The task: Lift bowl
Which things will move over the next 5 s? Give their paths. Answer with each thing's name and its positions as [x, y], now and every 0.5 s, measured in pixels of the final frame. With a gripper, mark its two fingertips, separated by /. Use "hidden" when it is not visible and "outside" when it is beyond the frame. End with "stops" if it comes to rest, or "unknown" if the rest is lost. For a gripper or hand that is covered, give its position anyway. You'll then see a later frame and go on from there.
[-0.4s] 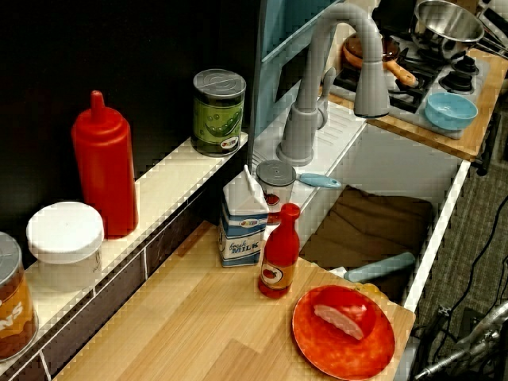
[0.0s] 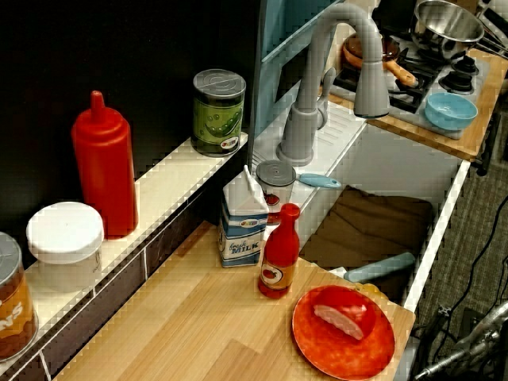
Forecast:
light blue bowl: [451, 111] [451, 111] [451, 111] [451, 111] [451, 111] [451, 111] [452, 112] [455, 113] [458, 113] [467, 113] hidden
black robot gripper: outside outside [495, 114]/[489, 98] [485, 107]/[475, 94] [469, 96]/[451, 86] [461, 107]/[450, 91] [457, 118]/[451, 98] [461, 127]/[457, 108] [465, 136]/[462, 118] [464, 137]/[464, 118] outside

